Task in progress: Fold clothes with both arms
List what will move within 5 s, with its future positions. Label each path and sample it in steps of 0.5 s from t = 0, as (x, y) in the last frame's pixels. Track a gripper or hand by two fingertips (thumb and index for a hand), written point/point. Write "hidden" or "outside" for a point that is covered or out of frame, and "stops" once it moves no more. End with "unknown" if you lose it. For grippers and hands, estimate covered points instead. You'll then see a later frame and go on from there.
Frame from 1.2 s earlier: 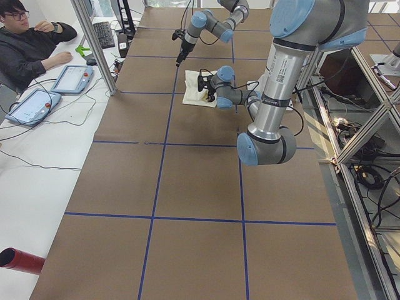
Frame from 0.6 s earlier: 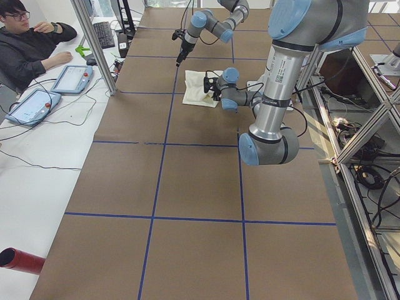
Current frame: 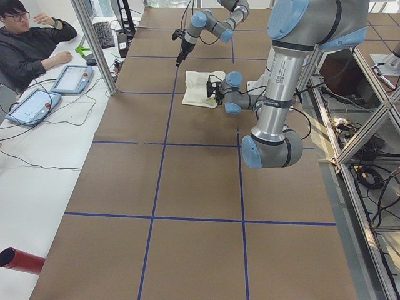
hand on the right: (38, 22)/(33, 19) (41, 8)/(37, 5) (41, 11)/(38, 9) (41, 26)/(36, 24) (40, 35)/(36, 33) (41, 35)/(36, 34) (41, 35)/(37, 35) (41, 22)/(37, 21) (41, 2)/(38, 0) (31, 4)/(27, 1) (27, 12)/(21, 10)
robot's left gripper: (215, 98)/(215, 98) (215, 103)/(215, 102) (214, 100)/(214, 91) (213, 96)/(212, 82) (212, 104)/(212, 91) (213, 107)/(212, 94) (208, 105)/(208, 91) (191, 121)/(196, 108) (173, 152)/(184, 140) (171, 186)/(183, 170) (188, 211)/(194, 190)
robot's right gripper: (178, 67)/(183, 60) (178, 67)/(184, 60) (178, 67)/(184, 60) (178, 67)/(184, 61) (178, 67)/(184, 61) (178, 67)/(184, 61) (178, 64)/(183, 57) (179, 43)/(180, 36) (188, 16)/(186, 10) (203, 6)/(201, 1) (207, 6)/(206, 1)

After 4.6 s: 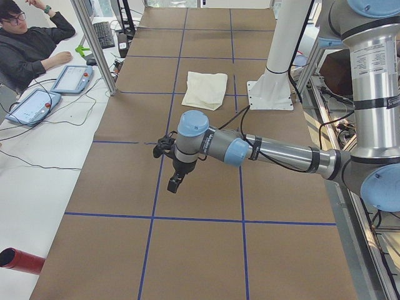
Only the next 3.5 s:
hand on the right: (30, 4)/(26, 1) (27, 13)/(21, 11) (27, 16)/(20, 14) (27, 19)/(20, 15) (28, 20)/(21, 16) stops
robot's left gripper: (173, 190)/(184, 173) (189, 212)/(195, 191) (188, 214)/(193, 192) (188, 221)/(193, 199) (188, 222)/(193, 200) (187, 221)/(192, 199) (188, 223)/(192, 201) (189, 226)/(194, 203)

